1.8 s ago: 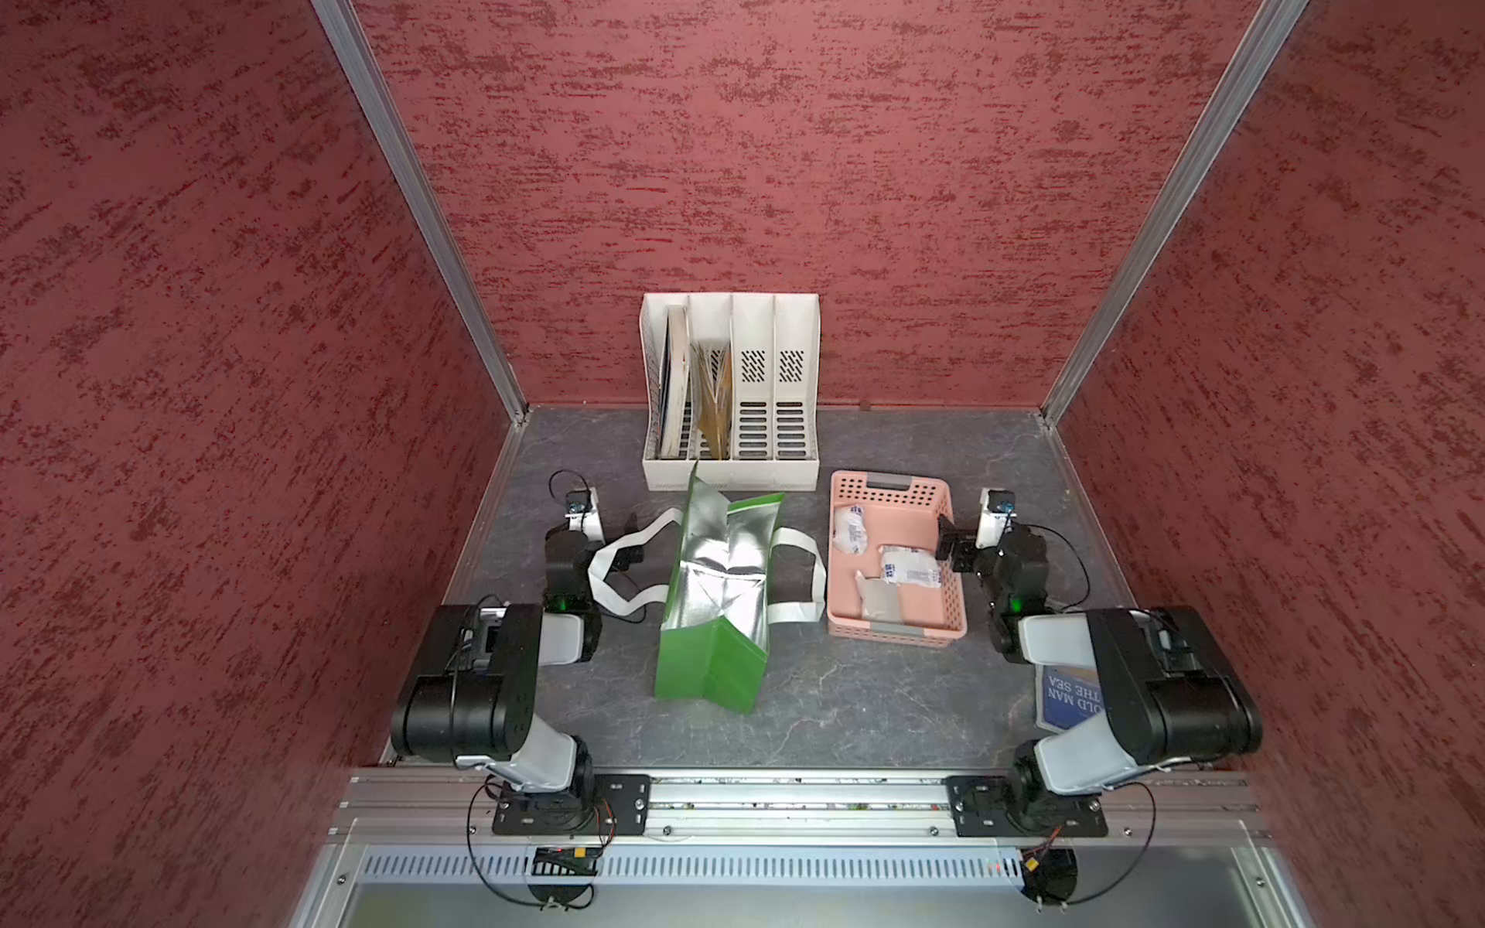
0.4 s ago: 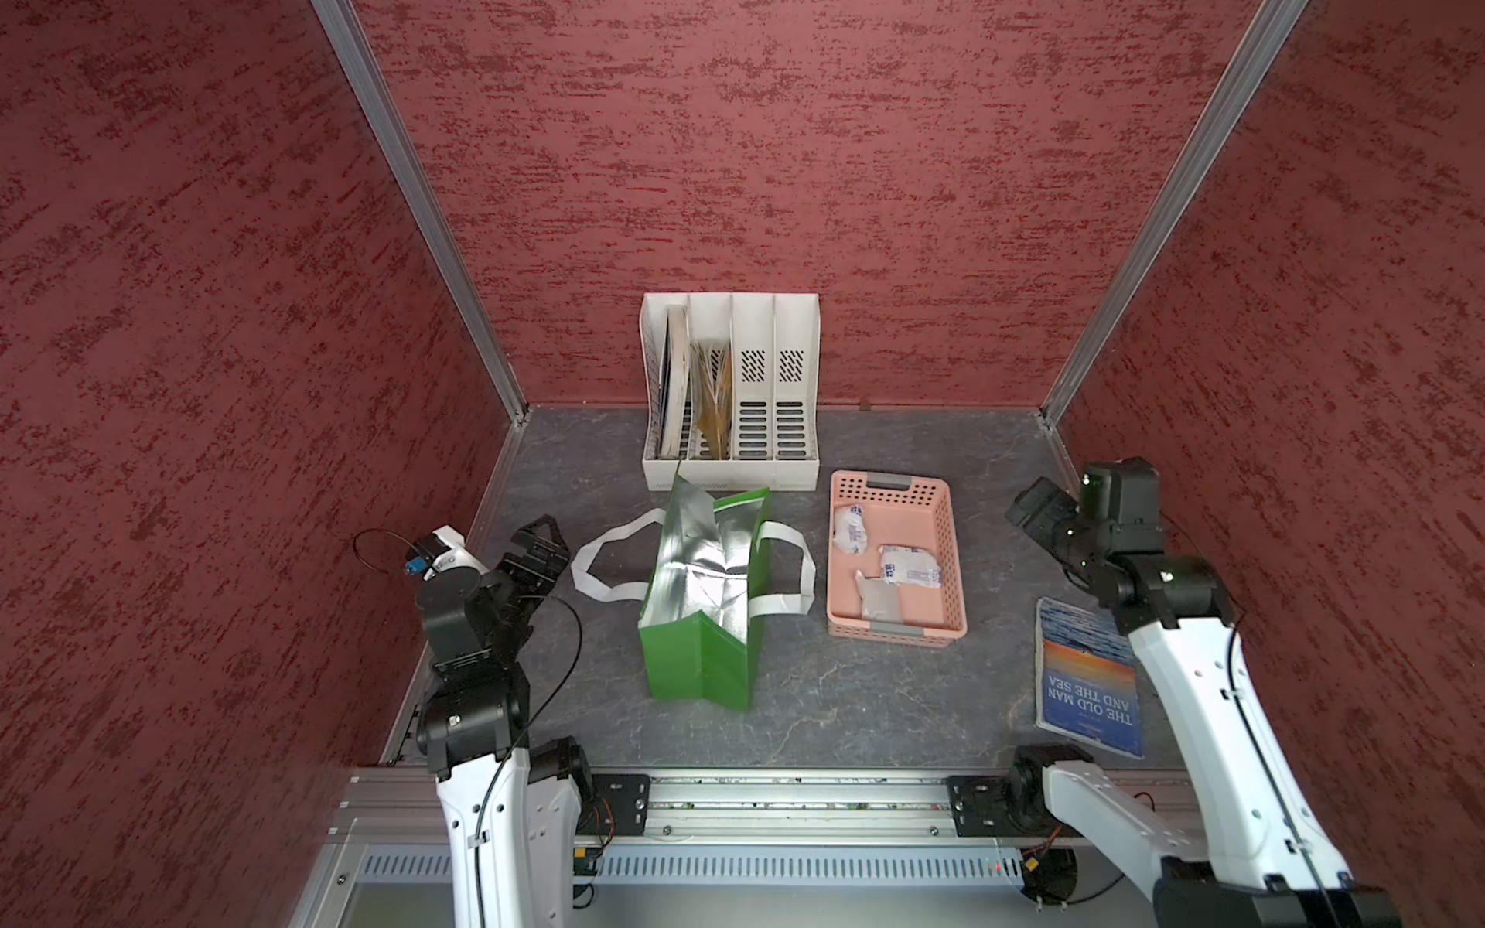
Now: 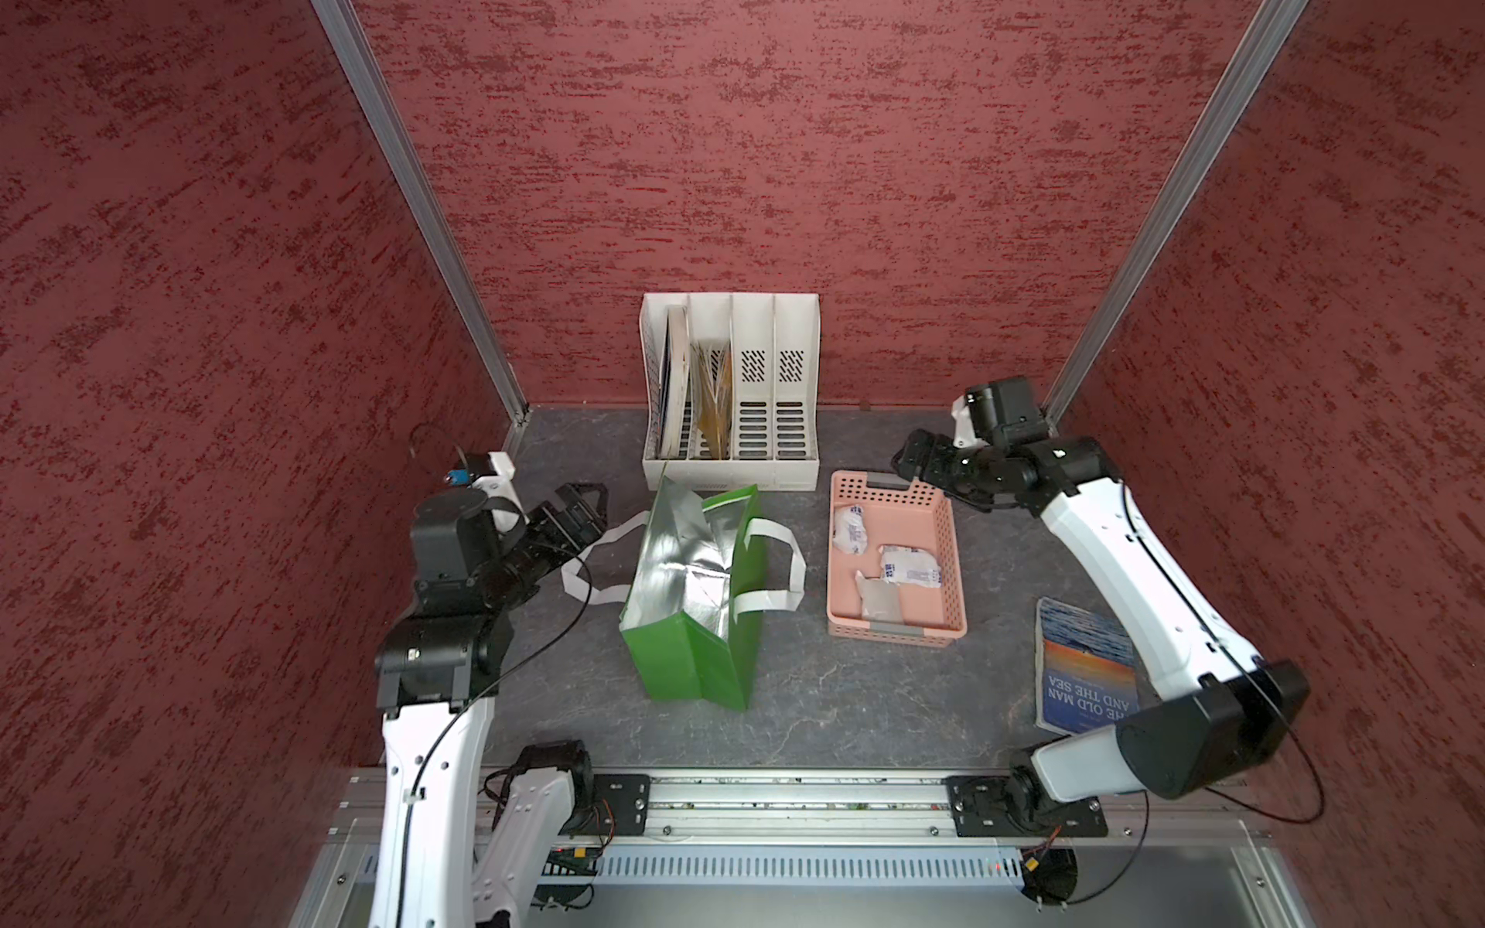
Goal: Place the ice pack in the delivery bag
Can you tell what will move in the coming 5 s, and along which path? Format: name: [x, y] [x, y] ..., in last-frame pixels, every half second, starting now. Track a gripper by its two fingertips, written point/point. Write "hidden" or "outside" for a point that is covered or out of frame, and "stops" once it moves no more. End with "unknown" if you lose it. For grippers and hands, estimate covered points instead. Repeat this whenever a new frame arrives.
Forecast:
green insulated delivery bag: [694, 596] [695, 596] [700, 596] [717, 595] [725, 599] [730, 599] [740, 591] stops
white printed ice pack: [849, 529] [849, 529] [849, 529] [849, 529] [849, 526] [849, 523] [849, 520] [865, 493] [831, 450] [769, 500] hidden
robot's left gripper: [555, 520]/[604, 488] [611, 535]/[672, 521] [642, 543]/[696, 535] [675, 543]/[686, 542] [688, 535]/[689, 535] [707, 538]/[708, 538] [710, 532]/[711, 531] [697, 524]/[698, 523] [704, 522]/[705, 522] [706, 521]/[707, 521] [718, 527]/[719, 527]
robot's right gripper: [896, 462]/[948, 485] [842, 517]/[885, 527] [839, 533]/[877, 538] [834, 536]/[872, 540] [835, 534]/[870, 537] [838, 532]/[872, 537] [840, 527]/[869, 530] [851, 512]/[882, 516] [837, 470]/[867, 475] [749, 538]/[781, 535] [743, 569]/[777, 564]

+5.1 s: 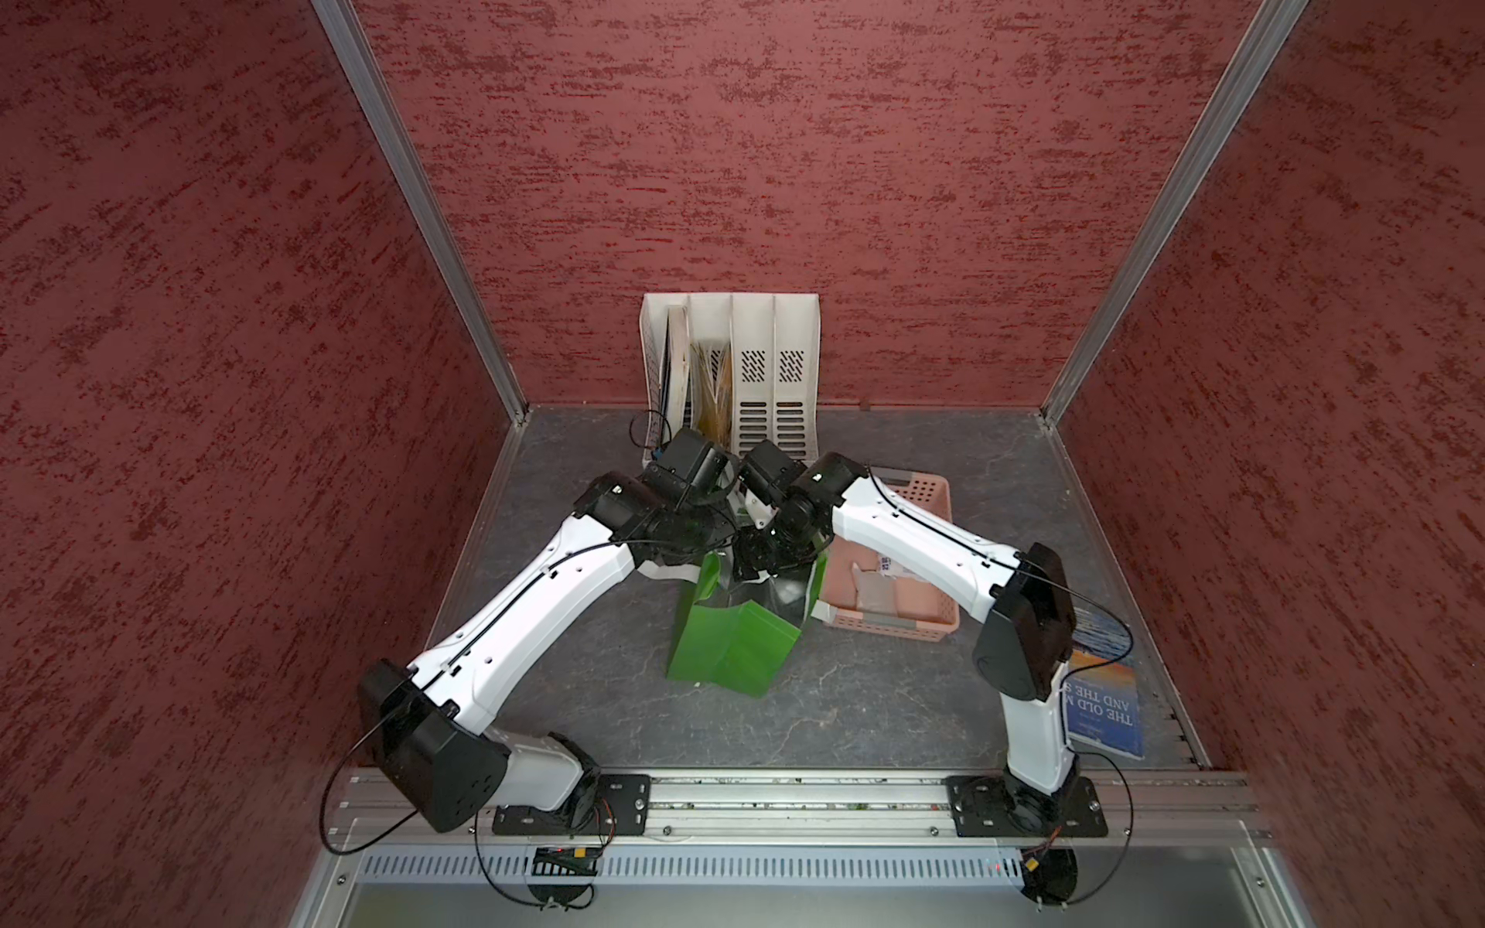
white printed ice pack: [907, 559] [907, 559] [907, 559] [907, 559] [907, 559] [907, 559] [904, 556] [896, 543] [873, 494] [790, 475] hidden
robot's right gripper: [739, 574]/[772, 568] [732, 573]/[766, 567] [740, 538]/[789, 527] [906, 496]/[964, 520] [895, 535]/[925, 585] [899, 527]/[913, 575] [906, 541]/[916, 586] [903, 539]/[913, 568] [881, 471]/[900, 501] [753, 444]/[782, 452] [742, 523]/[775, 519]

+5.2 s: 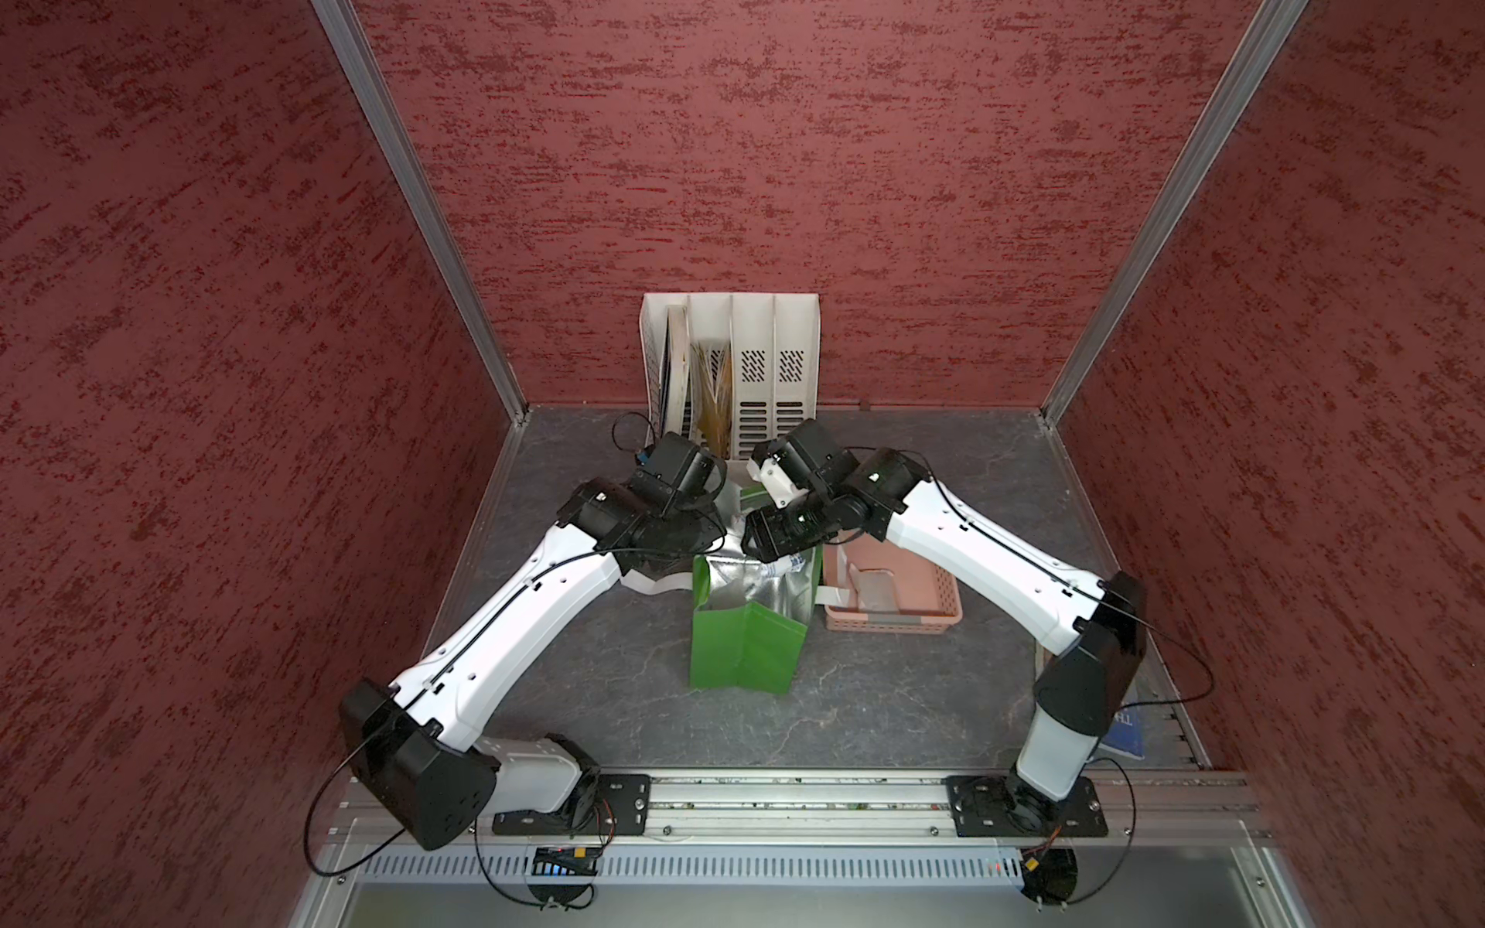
plain white ice pack: [875, 592] [875, 592] [875, 592] [875, 592] [875, 592] [876, 580] [883, 524] [778, 505] [751, 544] [762, 571] [763, 575]
robot's right gripper: [744, 548]/[778, 536] [736, 584]/[768, 568] [724, 550]/[772, 530] [870, 501]/[926, 516] [854, 595]/[909, 600] [858, 604]/[895, 606] [865, 555]/[902, 559] [766, 489]/[798, 481] [748, 561]/[782, 549] [748, 578]/[794, 559] [864, 470]/[922, 469]

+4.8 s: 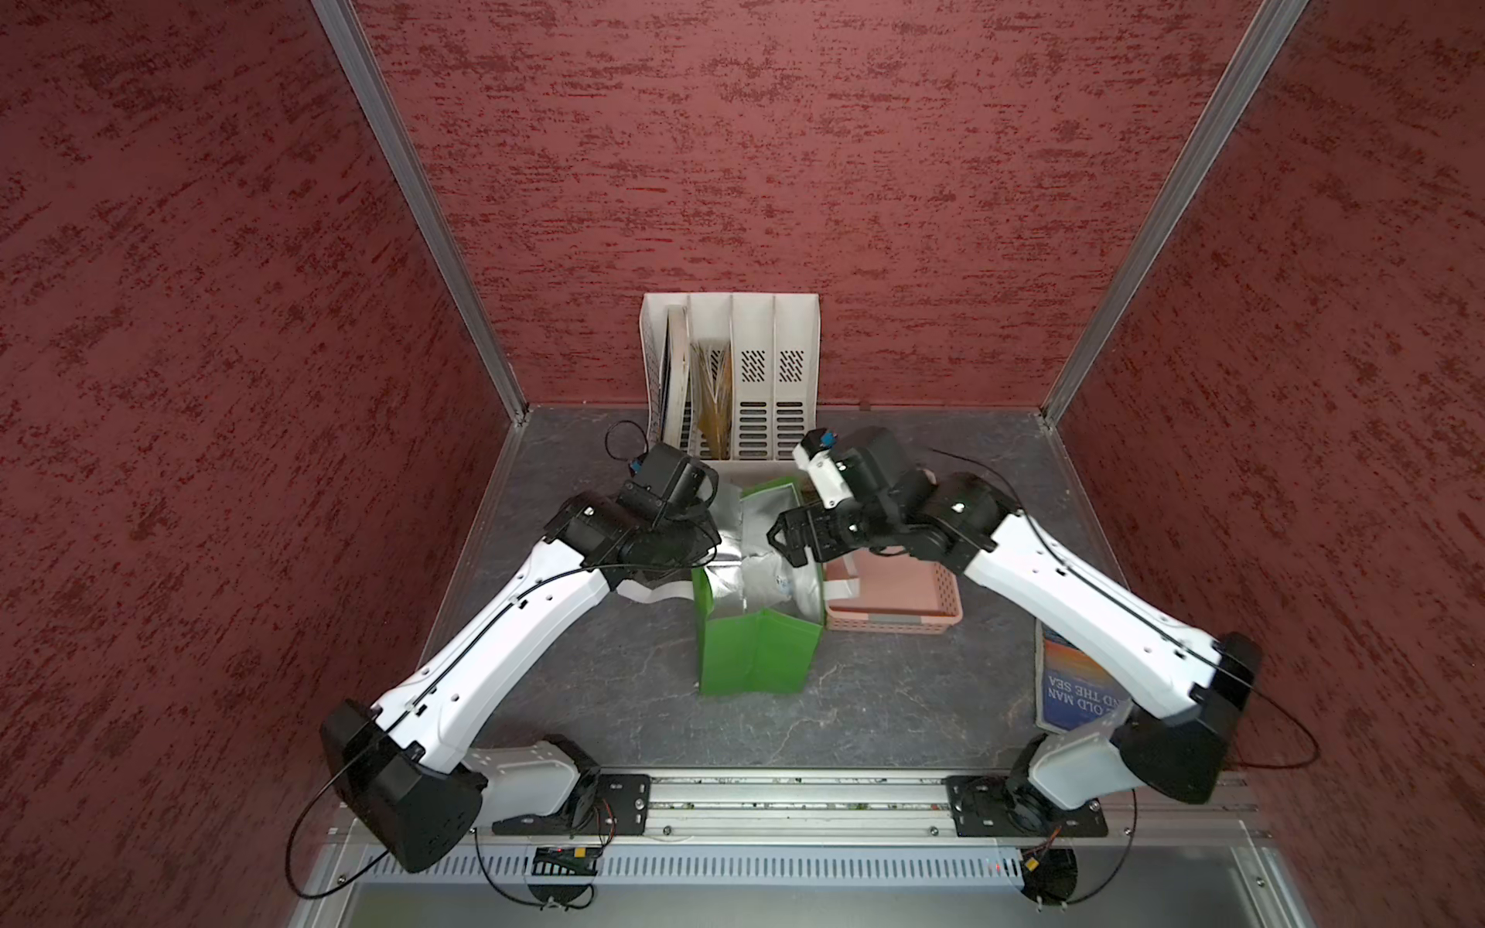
green insulated delivery bag: [756, 589] [752, 587] [752, 587] [752, 585] [732, 583] [727, 584] [729, 585] [735, 582] [765, 580] [814, 603] [814, 601]
pink plastic basket: [889, 548] [889, 548] [889, 548] [917, 499] [927, 494] stops
plain white ice pack: [763, 575] [763, 575] [763, 575] [763, 575] hidden hidden hidden hidden hidden [791, 617] [791, 615]
white adhesive backing strip: hidden hidden hidden hidden hidden hidden hidden hidden [749, 506] [805, 527] [801, 522]
robot's left gripper: [699, 540]/[700, 539] [700, 540]/[701, 539] [699, 539]/[700, 538] [695, 536]/[696, 535] [687, 525]/[694, 521] [648, 527]/[702, 494] [625, 600]/[682, 566] [647, 619]/[711, 595] [608, 581]/[666, 544] [636, 597]/[687, 562] [652, 602]/[701, 573]
robot's right gripper: [773, 535]/[825, 518] [920, 534]/[979, 542] [929, 561]/[966, 565] [973, 520]/[982, 521] [960, 497]/[1003, 504] [835, 461]/[880, 454] [724, 495]/[757, 463] [757, 499]/[767, 487] [830, 520]/[832, 519] [856, 557]/[905, 546] [903, 517]/[931, 501]

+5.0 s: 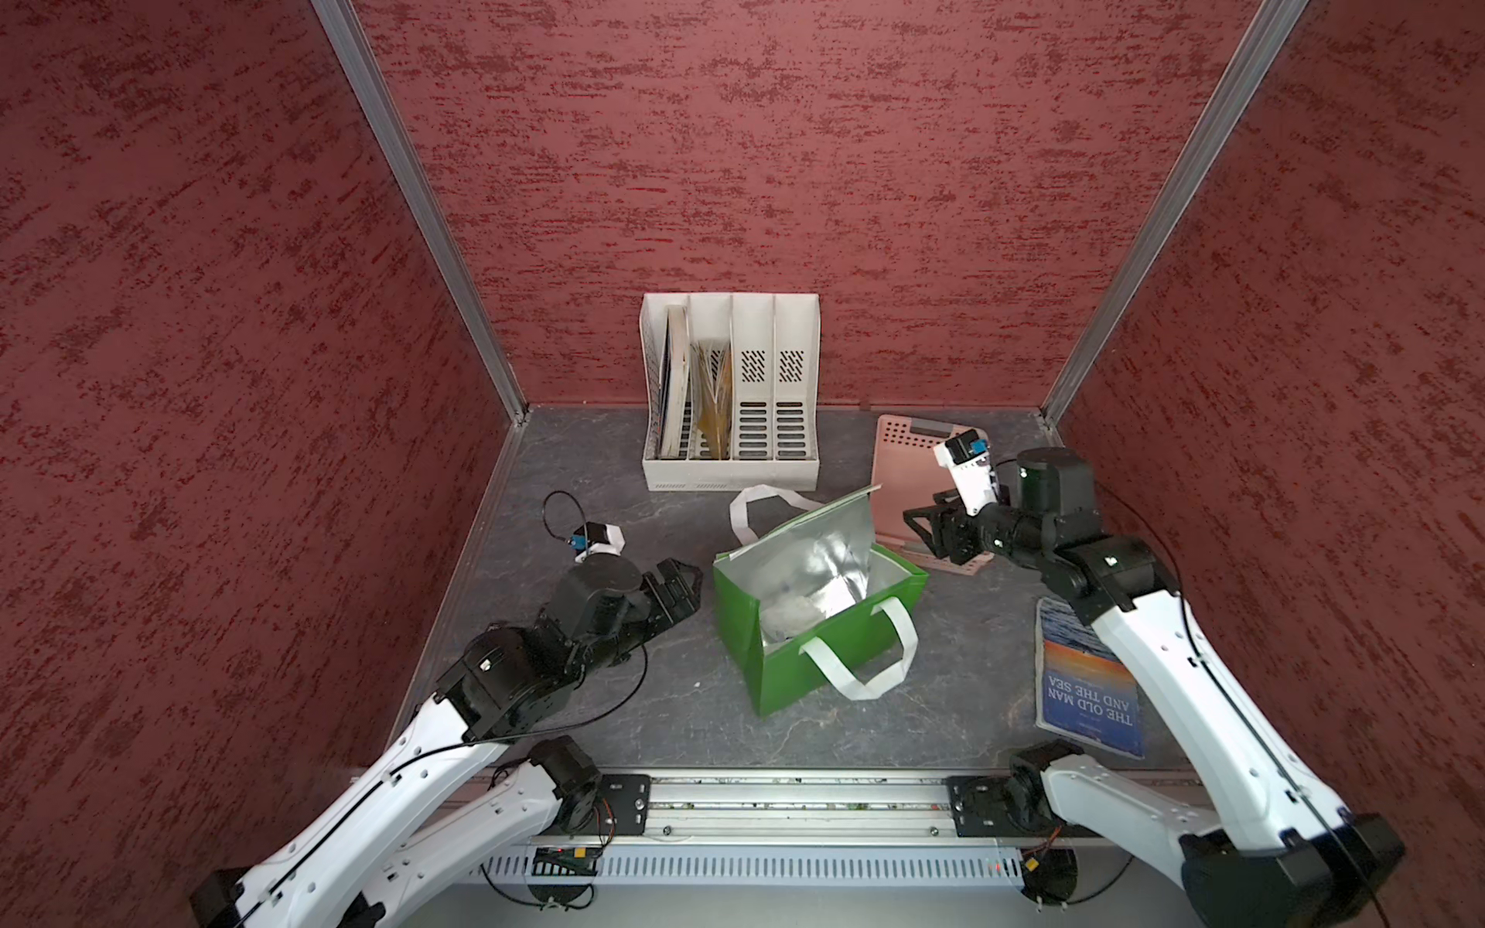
white adhesive backing strip: [801, 522] [799, 520] [798, 520] [798, 520] [803, 522] [809, 524] [809, 531] [766, 548] [717, 551] [852, 537] [969, 543]
robot's left gripper: [652, 602]/[701, 573] [659, 598]/[708, 571] [659, 598]/[708, 571] [659, 598]/[708, 571] [659, 597]/[708, 570] [663, 597]/[712, 570] [684, 595]/[727, 568] [677, 603]/[718, 577] [659, 616]/[697, 590] [669, 625]/[718, 613] [724, 634]/[780, 660]
robot's right gripper: [903, 517]/[931, 501] [875, 499]/[892, 481] [871, 490]/[884, 474] [867, 493]/[878, 477] [868, 489]/[868, 488] [868, 509]/[869, 508] [867, 548]/[869, 547] [757, 591]/[758, 589] [679, 544]/[680, 543] [915, 387]/[917, 387] [998, 457]/[1000, 457]

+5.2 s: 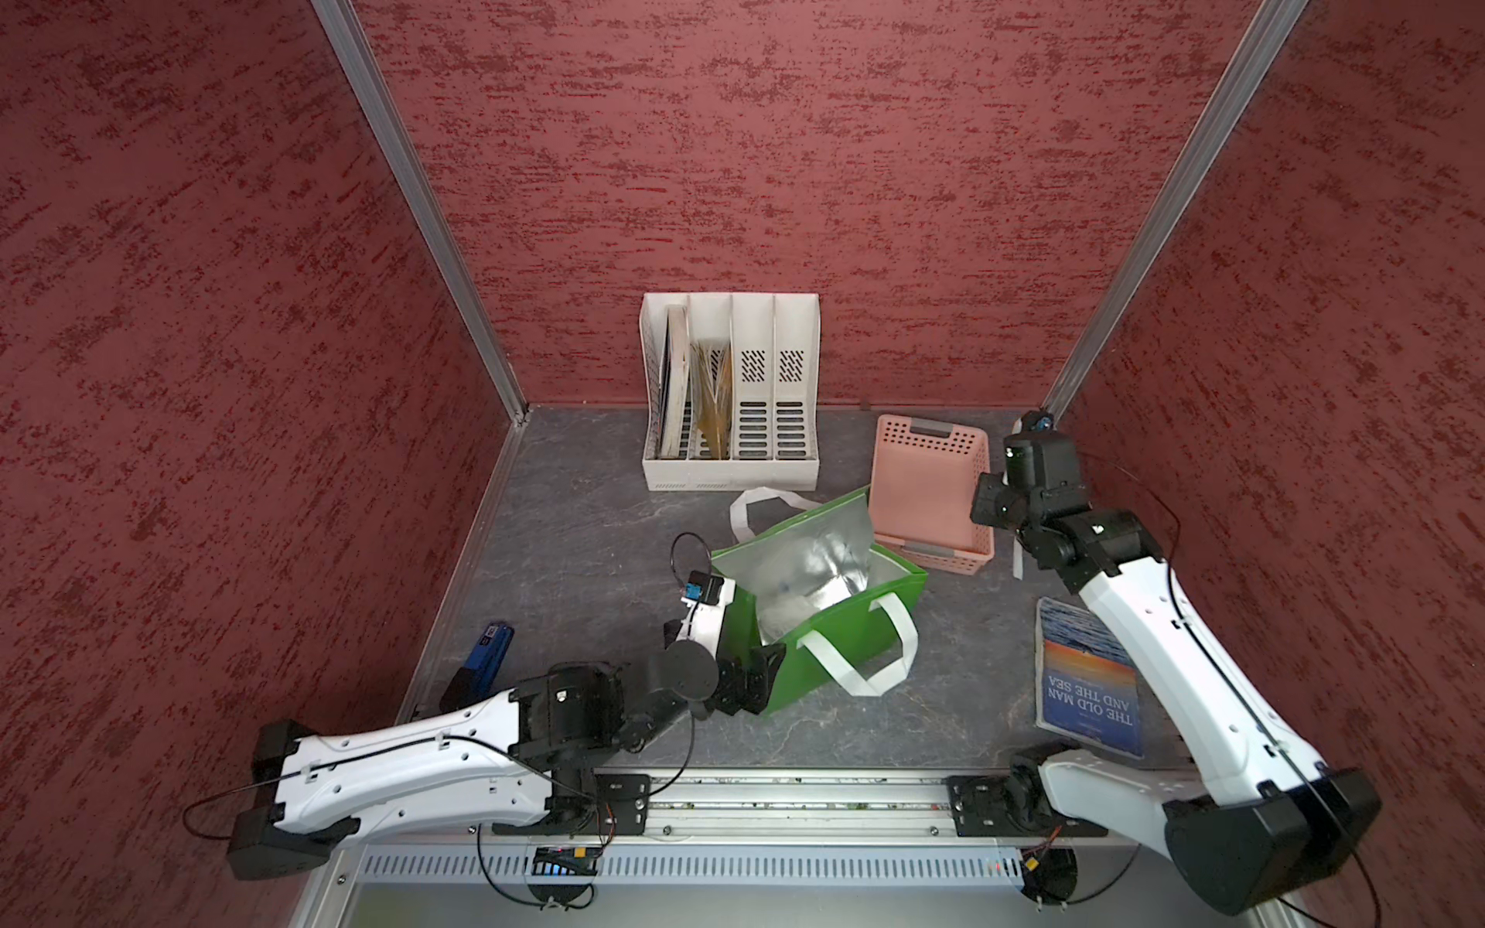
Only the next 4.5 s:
white adhesive backing strip: [1016, 545] hidden hidden [1000, 650] stops
robot's left gripper: [724, 627]/[784, 650] [717, 626]/[778, 638] [712, 638]/[765, 642] [698, 630]/[724, 625] [699, 627]/[742, 632] [690, 609]/[747, 635] [716, 596]/[749, 613] [730, 584]/[743, 590] [729, 580]/[742, 586] [717, 572]/[740, 582]
robot's right gripper: [997, 489]/[999, 489] [990, 600]/[992, 601] [952, 587]/[983, 605] [919, 587]/[940, 588] [894, 479]/[921, 475] [820, 482]/[843, 470] [759, 524]/[774, 509] [758, 531]/[772, 514] [753, 539]/[765, 521] [747, 569]/[757, 550]

